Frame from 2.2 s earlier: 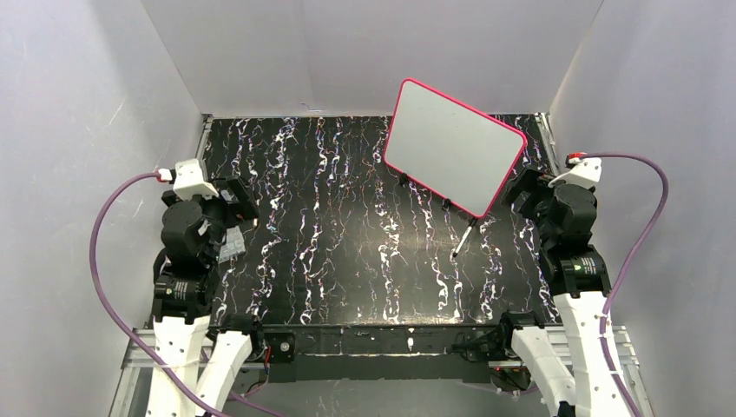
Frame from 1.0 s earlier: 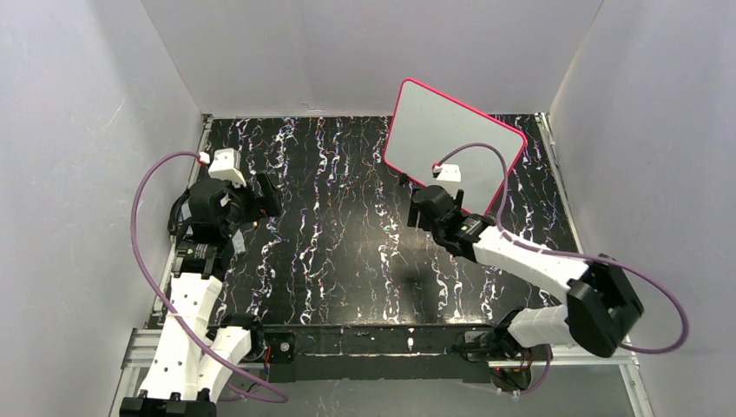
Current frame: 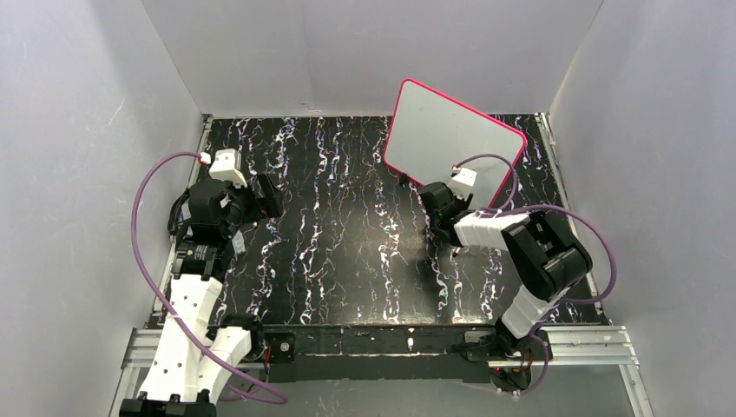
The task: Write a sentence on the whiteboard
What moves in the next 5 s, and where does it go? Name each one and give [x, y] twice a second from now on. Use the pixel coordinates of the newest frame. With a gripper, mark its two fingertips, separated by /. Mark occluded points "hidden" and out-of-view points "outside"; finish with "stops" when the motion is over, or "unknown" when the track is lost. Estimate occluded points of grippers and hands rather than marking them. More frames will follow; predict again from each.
red-framed whiteboard: [453, 147] [453, 147] [453, 148] [444, 151] [415, 162] [376, 182] [367, 188] stops
robot's right gripper: [439, 204]/[454, 209] [442, 202]/[453, 207] [446, 201]/[450, 203] [444, 204]/[448, 206] [425, 211]/[429, 211] [398, 225]/[401, 224] [392, 236]/[401, 231] [403, 239]/[422, 233] [464, 229]/[484, 234] [464, 239]/[477, 243] [460, 237]/[476, 242]

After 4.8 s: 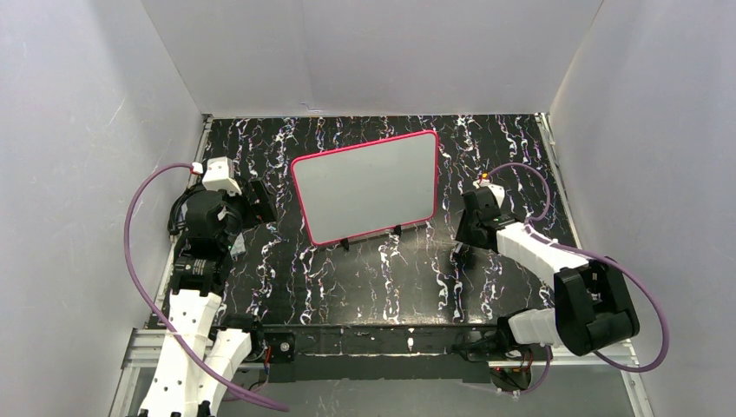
white marker: [465, 237] [464, 236] [455, 233] [408, 237] [374, 245] [368, 245] [368, 245] [360, 228] [355, 215] stops
black marker cap: hidden hidden hidden [374, 218] [361, 225] [354, 226] [353, 227] [341, 214] [334, 206] stops
robot's left gripper: [236, 199]/[273, 194] [237, 199]/[274, 194] [253, 205]/[286, 202] [308, 206]/[332, 206] [337, 222]/[353, 217] [350, 223]/[357, 221] [356, 222]/[357, 222] [342, 209]/[343, 207] [335, 199]/[335, 197] stops
robot's right gripper: [462, 236]/[475, 240] [465, 239]/[468, 240] [462, 228]/[462, 228] [419, 215]/[419, 215] [375, 250]/[375, 250] [369, 247]/[369, 247] [367, 247]/[367, 247] [363, 242]/[380, 225] [351, 232]/[363, 220] [353, 222]/[363, 214] [353, 218]/[356, 215]

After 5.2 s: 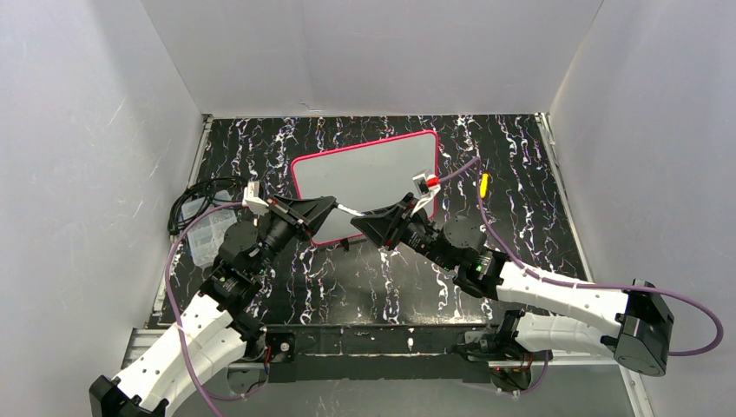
white marker: [353, 213] [353, 214] [353, 215] [359, 222] [363, 224] [370, 219] [380, 220] [386, 222] [392, 223] [391, 225] [370, 217]
black marker cap: [332, 204] [332, 205] [332, 207] [338, 213] [336, 212] [311, 195] [311, 205] hidden hidden [285, 251] [285, 251]
robot's left gripper: [334, 199]/[334, 197] [334, 200]/[334, 198] [332, 200]/[332, 199] [337, 206]/[336, 204] [339, 209]/[339, 208] [306, 187]/[306, 185] [308, 198]/[309, 197] [280, 228]/[283, 227] [281, 252]/[284, 251] [267, 246]/[292, 238] [285, 192]/[306, 195]
robot's right gripper: [352, 218]/[357, 214] [354, 215]/[356, 214] [356, 216]/[357, 214] [362, 222]/[364, 220] [367, 226]/[368, 225] [376, 223]/[378, 222] [387, 224]/[389, 223] [396, 221]/[398, 220] [395, 226]/[397, 225] [395, 226]/[397, 225] [374, 222]/[376, 221]

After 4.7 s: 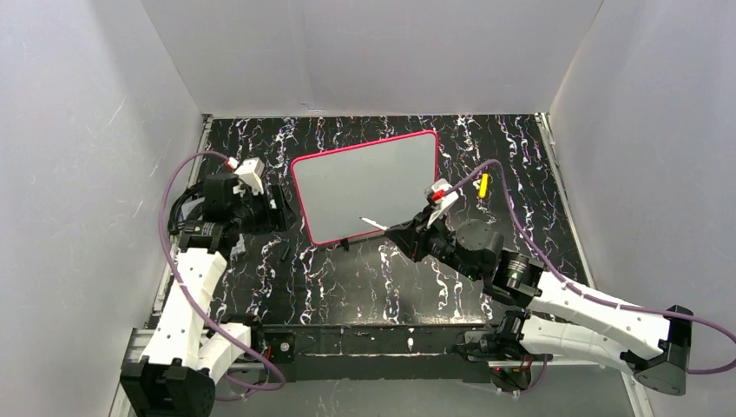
white marker: [383, 228] [361, 209] [341, 196] [332, 187] [328, 183] [322, 182] [329, 178] [329, 181] [329, 182] [331, 190] [335, 200]
robot's left gripper: [273, 220]/[297, 217] [290, 190]/[307, 193] [298, 189]/[305, 190] stops
robot's right gripper: [386, 230]/[388, 228] [363, 210]/[365, 209] [341, 197]/[343, 195] [331, 188]/[334, 187] [328, 185]/[330, 184] [323, 182]/[325, 181] [331, 178]/[333, 177] [330, 183]/[333, 181] [330, 182]/[332, 181] [329, 184]/[332, 183] [333, 198]/[335, 197]

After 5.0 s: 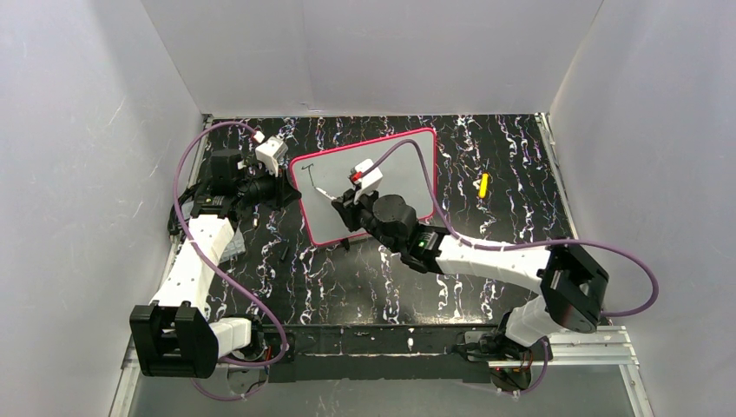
white marker: [336, 200] [337, 193] [338, 189] [337, 190] [338, 193] [341, 195] [341, 194] [340, 189] [343, 186] [348, 187] [348, 190]
robot's right gripper: [334, 199]/[336, 198] [337, 189]/[339, 188] [338, 189]/[340, 188] [336, 190]/[338, 189] [337, 192]/[339, 191] [341, 194]/[343, 193] [341, 194]/[343, 192] [338, 186]/[340, 185] [344, 185]/[347, 183] stops

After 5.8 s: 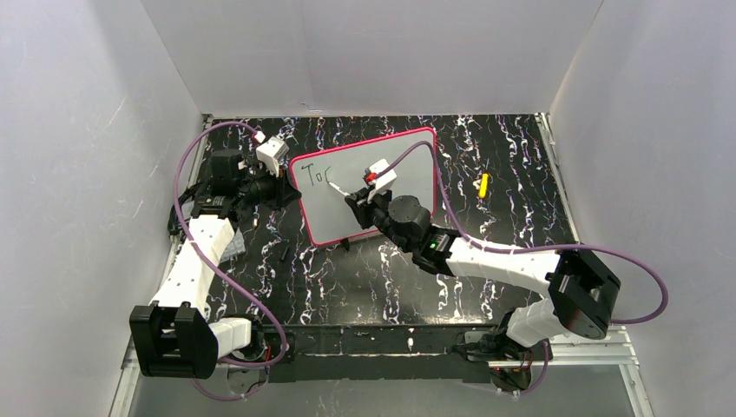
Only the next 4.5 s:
white marker: [348, 196] [351, 182] [351, 183] [353, 187] [357, 191] [361, 184] [362, 182] [359, 186] stops
robot's right gripper: [348, 194]/[350, 193] [351, 182]/[353, 180] [351, 177]/[353, 176] [352, 188]/[354, 187] [358, 189]/[360, 188] stops

